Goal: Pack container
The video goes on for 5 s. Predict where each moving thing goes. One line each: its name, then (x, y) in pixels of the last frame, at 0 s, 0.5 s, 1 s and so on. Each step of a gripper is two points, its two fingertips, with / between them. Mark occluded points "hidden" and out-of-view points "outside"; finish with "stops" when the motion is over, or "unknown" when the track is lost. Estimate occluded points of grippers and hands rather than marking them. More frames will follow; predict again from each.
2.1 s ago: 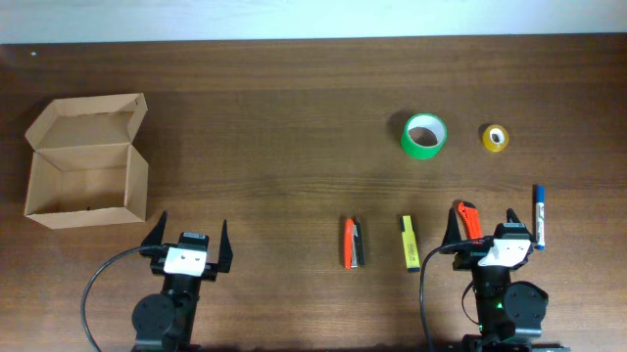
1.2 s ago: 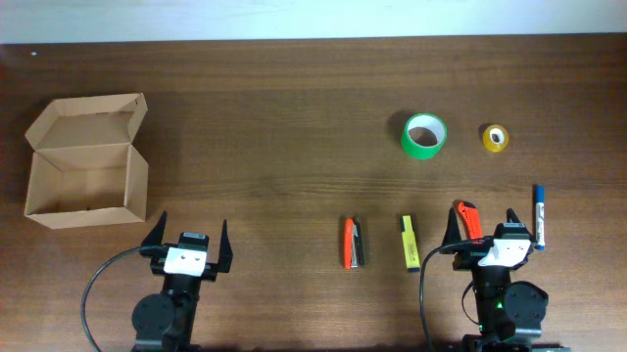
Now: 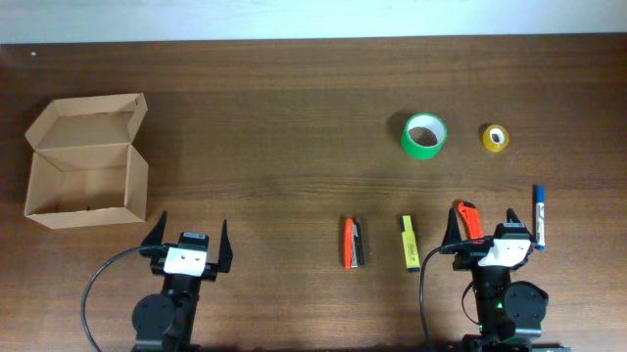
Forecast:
robot's left gripper: (167, 214)/(221, 220) (167, 214)/(221, 220) (167, 214)/(221, 220) (166, 212)/(220, 219) (139, 200)/(200, 200) (140, 135)/(201, 143) (137, 130)/(197, 141) (84, 164)/(145, 158) (113, 190)/(158, 181) (109, 183)/(150, 180) (127, 193)/(143, 191)
robot's right gripper: (453, 210)/(506, 210) (454, 210)/(506, 210) (453, 210)/(506, 210) (454, 209)/(506, 211) (464, 208)/(515, 214) (470, 168)/(523, 179) (506, 154)/(555, 175) (570, 169)/(616, 202) (583, 169)/(621, 207) (578, 175)/(616, 214) (573, 181)/(611, 220)

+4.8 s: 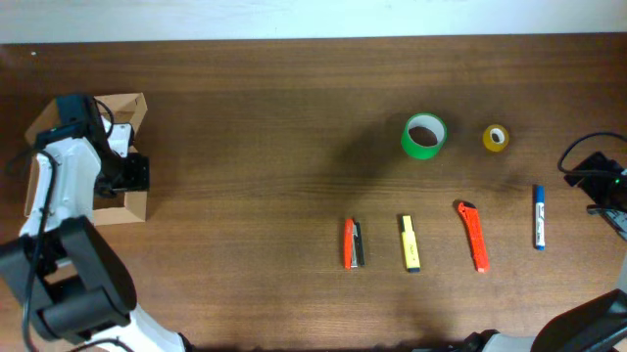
open cardboard box: (86, 161) (81, 156) (110, 131) (191, 76) (241, 90) (273, 107) (289, 108) (294, 121) (294, 126) stops
robot's left gripper: (116, 190)/(147, 187) (136, 192)/(136, 192) (142, 146)/(142, 146) (252, 105)/(252, 105) (315, 134)/(315, 134) (319, 133)/(319, 133) (344, 148)/(344, 148) (339, 160)/(339, 160) (341, 156)/(341, 156) (322, 153)/(352, 151) (306, 83)/(347, 83)
robot's right gripper: (574, 179)/(613, 218) (571, 183)/(610, 222) (571, 183)/(609, 223) (571, 184)/(609, 223) (568, 181)/(605, 220) (565, 179)/(602, 218) stops

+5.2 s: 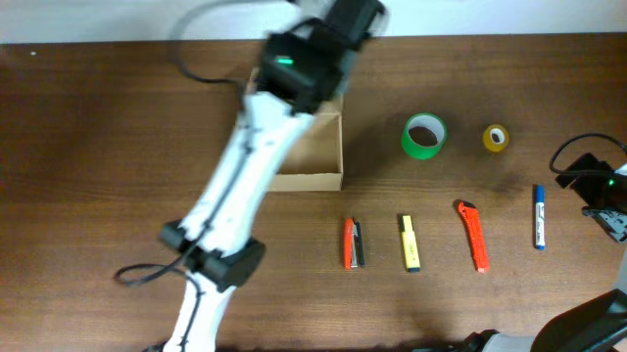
green tape roll: (423, 136) (423, 136) (423, 136) (423, 136) (423, 136) (423, 136) (424, 138) (427, 143) (426, 148) (386, 120) (342, 108)
robot's left gripper: (261, 43)/(309, 42) (42, 54)/(97, 33) (66, 160)/(119, 142) (77, 175)/(129, 158) stops
robot's right gripper: (562, 180)/(599, 218) (543, 148)/(584, 173) (461, 110)/(505, 118) (447, 124)/(483, 129) (416, 128)/(451, 130) (423, 127)/(458, 129) (431, 131)/(466, 133) (439, 149)/(449, 150) (444, 151)/(445, 151) (446, 101)/(446, 101) (348, 107)/(348, 107)

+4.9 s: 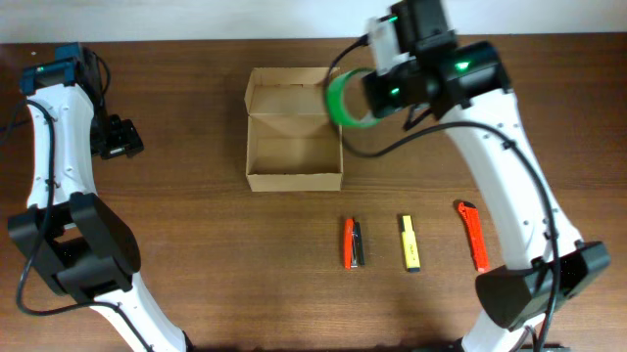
open cardboard box: (294, 129) (294, 129) (294, 129) (294, 129) (296, 130) (306, 133) stops
green tape roll: (354, 98) (293, 151) (297, 147) (310, 142) (311, 149) (316, 159) (319, 163) stops
robot's right gripper: (366, 95)/(366, 94) (305, 137)/(305, 137) (309, 133)/(310, 132) (322, 132)/(322, 132) (322, 138)/(322, 138) (319, 159)/(332, 148) (314, 162)/(341, 138) (332, 126)/(371, 100) (477, 92)/(528, 97) (501, 149)/(544, 164) (496, 136)/(535, 150)

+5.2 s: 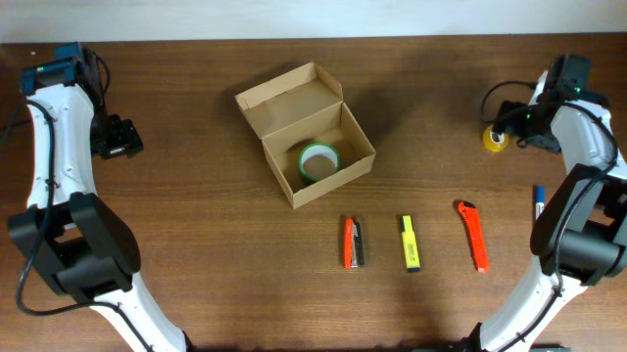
small yellow tape roll: (496, 138) (496, 138) (496, 138) (496, 138) (496, 138) (496, 138) (492, 142) (496, 143) (506, 135) (487, 103) (395, 112)
robot's right gripper: (500, 124)/(539, 137) (497, 129)/(537, 142) (505, 135)/(544, 149) (510, 137)/(549, 152) (500, 135)/(539, 148) (498, 138)/(537, 150) (495, 142)/(514, 147) (504, 144)/(506, 145) (510, 138)/(512, 138) (512, 97)/(512, 97) (388, 107)/(389, 106)

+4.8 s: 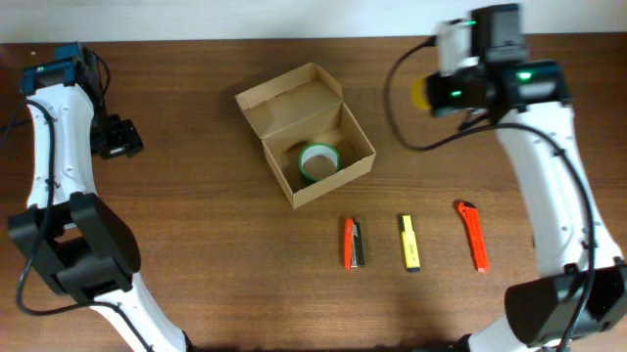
small yellow tape roll: (428, 93) (345, 140) (324, 146) (320, 157) (314, 166) (311, 165) (311, 162) (314, 160) (319, 158) stops
robot's right gripper: (431, 89)/(431, 89) (351, 134)/(351, 134) (328, 139)/(328, 138) (324, 149)/(324, 148) (317, 161)/(317, 161) (314, 157)/(314, 156) (314, 155)/(316, 154) (312, 154)/(335, 130) (328, 128)/(360, 98) (431, 125)/(476, 119) (520, 164)/(565, 175)

